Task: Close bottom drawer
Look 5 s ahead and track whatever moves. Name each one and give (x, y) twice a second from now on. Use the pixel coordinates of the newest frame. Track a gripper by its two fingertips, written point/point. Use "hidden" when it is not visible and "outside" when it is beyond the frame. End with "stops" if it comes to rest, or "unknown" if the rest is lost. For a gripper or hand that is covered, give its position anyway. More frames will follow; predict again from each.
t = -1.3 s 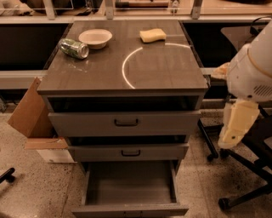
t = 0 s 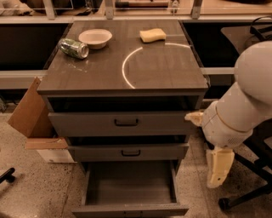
robot gripper with yellow fingers: (185, 118)/(212, 186) (171, 142)/(199, 205) (166, 150)/(195, 212) (161, 158)/(190, 214) (154, 169)/(184, 216) (146, 181)/(176, 216) (142, 187)/(173, 216) (142, 192)/(171, 216) (144, 202)/(167, 216) (148, 215)/(158, 216) (150, 216)/(154, 216)

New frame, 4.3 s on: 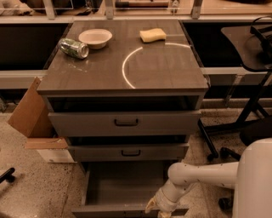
grey drawer with black handle: (130, 190) (130, 190) (130, 190) (130, 190) (130, 190) (130, 188) (130, 186) (130, 185) (130, 182) (130, 179) (130, 176)
robot gripper with yellow fingers: (146, 212)/(161, 216) (150, 216)/(154, 216) (150, 216)/(153, 216) (149, 216)/(153, 216) (148, 216)/(151, 216) (147, 215)/(150, 216) (147, 213)/(150, 216) (150, 208)/(152, 211) (153, 201)/(156, 204) (153, 194)/(155, 198) (152, 187)/(153, 190)

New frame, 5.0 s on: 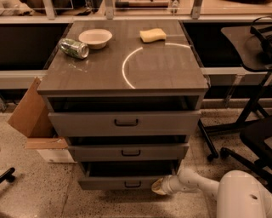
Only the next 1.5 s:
robot gripper with yellow fingers: (152, 187)/(153, 190) (152, 183)/(153, 186) (153, 178)/(154, 181) (153, 175)/(155, 178)

